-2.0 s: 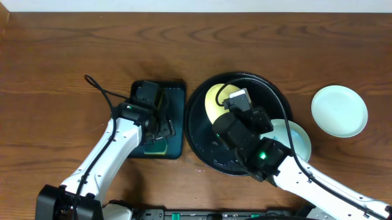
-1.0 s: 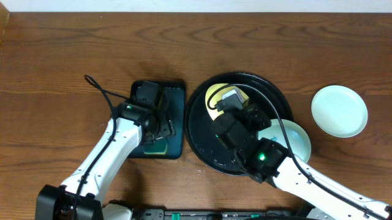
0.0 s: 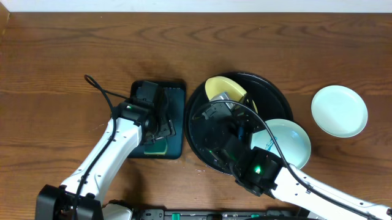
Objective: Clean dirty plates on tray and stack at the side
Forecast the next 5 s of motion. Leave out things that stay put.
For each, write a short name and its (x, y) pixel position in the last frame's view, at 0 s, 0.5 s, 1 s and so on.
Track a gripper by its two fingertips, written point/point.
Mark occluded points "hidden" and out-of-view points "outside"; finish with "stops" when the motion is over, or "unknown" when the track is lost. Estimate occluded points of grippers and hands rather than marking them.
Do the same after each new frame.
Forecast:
yellow plate: (232, 102) (229, 101) (241, 113) (292, 97) (332, 106) (340, 111) stops
pale mint plate: (280, 146) (280, 146) (280, 146) (280, 146) (280, 146) (280, 146) (271, 138) (255, 124) (246, 122) (239, 123) (237, 123)
robot's left gripper: (146, 136)/(169, 130) (146, 136)/(169, 130) (146, 136)/(169, 129) (146, 136)/(169, 129) (146, 136)/(169, 129) (146, 136)/(169, 129) (146, 136)/(169, 129) (146, 136)/(169, 129) (146, 136)/(169, 129) (146, 132)/(169, 126) (156, 133)/(158, 133)
robot's right gripper: (248, 95)/(248, 95) (246, 94)/(246, 94) (266, 103)/(266, 103) (326, 107)/(326, 107) (357, 120)/(363, 129) (307, 117)/(317, 125) (301, 145)/(310, 150) (287, 126)/(287, 126) (261, 120)/(269, 121) (265, 116)/(275, 116) (263, 118)/(272, 118)

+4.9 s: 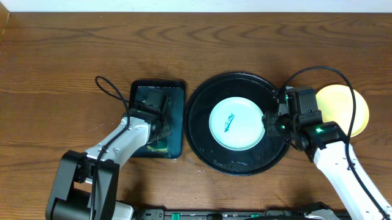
green and yellow sponge: (157, 136) (157, 136) (156, 133) (157, 135) (157, 136) (158, 134) (159, 133) (161, 130) (171, 117) (204, 113) (234, 121)
robot's left gripper: (156, 133)/(157, 132) (149, 130)/(164, 126) (156, 121)/(158, 121) (142, 131)/(161, 126) (155, 147)/(161, 145) (153, 136)/(169, 132) (153, 127)/(164, 124) (160, 131)/(161, 131) (167, 112)/(169, 111) (207, 111)/(208, 111) (239, 124)/(241, 124)
robot's right gripper: (263, 118)/(272, 118) (263, 119)/(272, 118) (263, 119)/(272, 118) (263, 120)/(272, 120) (263, 120)/(272, 120) (263, 120)/(272, 120) (263, 120)/(272, 120) (263, 120)/(272, 120) (260, 120)/(269, 120) (261, 122)/(261, 122) (261, 122)/(261, 122)

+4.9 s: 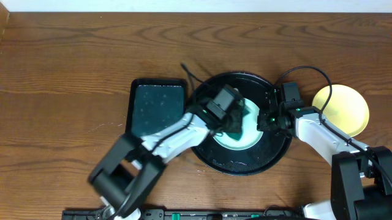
green and yellow sponge: (235, 121) (232, 123) (220, 118) (233, 117) (226, 119) (237, 110) (180, 113) (146, 126) stops
robot's left gripper: (236, 121)/(238, 121) (227, 123)/(229, 123) (212, 116)/(214, 116) (241, 119)/(242, 119) (218, 119)/(219, 119) (199, 113)/(201, 113) (163, 100)/(164, 99) (141, 120)/(151, 118) (139, 127)/(158, 122) (134, 124)/(158, 118) (134, 124)/(158, 118)
robot's right gripper: (261, 122)/(261, 122) (257, 124)/(257, 124) (257, 125)/(257, 125) (257, 125)/(257, 125) (256, 125)/(256, 125) (255, 125)/(255, 125) (261, 124)/(261, 124) (265, 116)/(265, 116) (262, 111)/(262, 111) (254, 115)/(254, 115) (255, 114)/(255, 114)

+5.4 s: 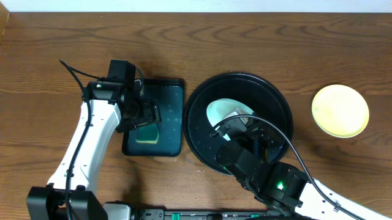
pale mint plate: (233, 122) (233, 122) (235, 120) (250, 112) (290, 107) (318, 109) (341, 111) stops
robot's right gripper: (255, 114)/(255, 114) (255, 114)/(255, 114) (257, 112)/(257, 112) (277, 110)/(277, 110) (332, 115)/(332, 115) (361, 122)/(366, 134) (310, 88)/(325, 94) (258, 112)/(283, 104) (257, 114)/(282, 106) (262, 133)/(291, 119) (273, 131)/(305, 121)

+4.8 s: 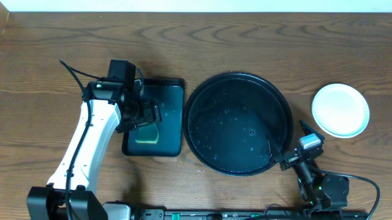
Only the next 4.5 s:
robot's left gripper: (134, 124)/(159, 118) (134, 124)/(159, 118) (134, 124)/(159, 118) (131, 112)/(157, 109) (110, 118)/(139, 117) (105, 122)/(133, 121) (112, 125)/(138, 123) stops

